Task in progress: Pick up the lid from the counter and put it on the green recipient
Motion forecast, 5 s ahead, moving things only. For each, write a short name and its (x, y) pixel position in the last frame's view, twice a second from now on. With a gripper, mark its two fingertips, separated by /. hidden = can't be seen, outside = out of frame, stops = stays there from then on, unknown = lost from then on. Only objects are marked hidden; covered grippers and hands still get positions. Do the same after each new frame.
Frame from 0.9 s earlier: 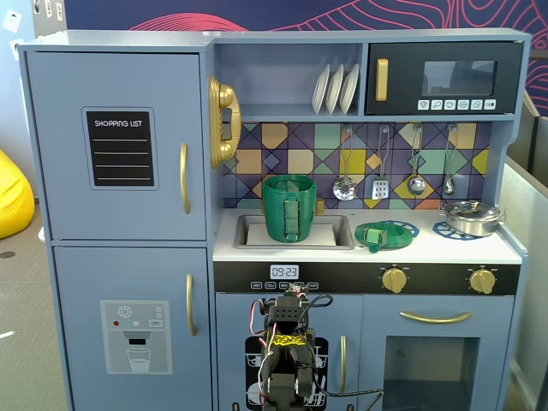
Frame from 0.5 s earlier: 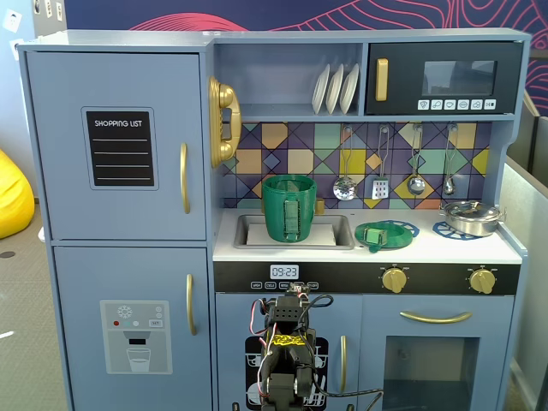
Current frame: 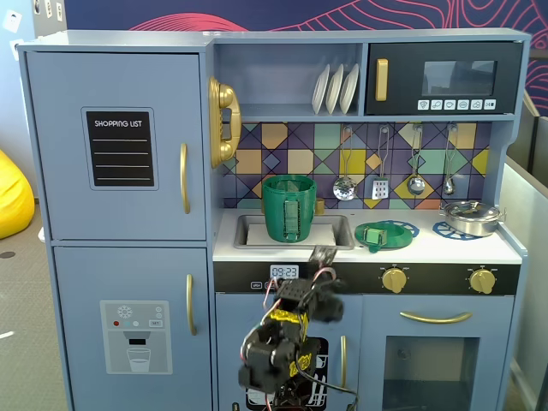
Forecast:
green plastic lid: (384, 235) (384, 235) (384, 235) (383, 235) (378, 223) (344, 174) (292, 165) (287, 169) (290, 182) stops
black robot gripper: (324, 287)/(334, 290) (353, 259)/(363, 263) (364, 241)/(373, 248) (370, 232)/(379, 239) (365, 222)/(375, 226) (336, 177)/(346, 179) (290, 168)/(301, 168) (285, 171)/(296, 171) (288, 182)/(300, 182) (287, 183)/(300, 183) (284, 183)/(303, 183)

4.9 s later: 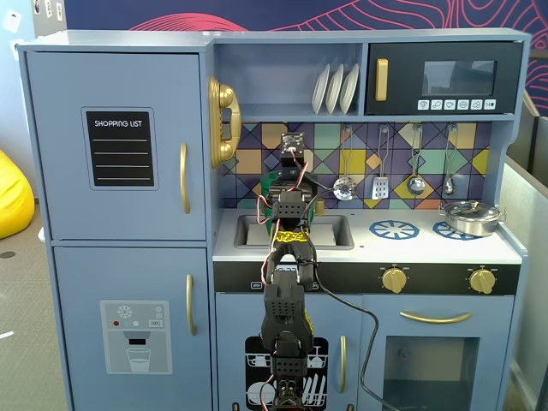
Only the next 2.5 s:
black robot gripper: (283, 183)/(303, 183) (284, 180)/(305, 180) (286, 241)/(304, 242) (289, 301)/(298, 301) (289, 304)/(297, 304) (289, 306)/(297, 306)

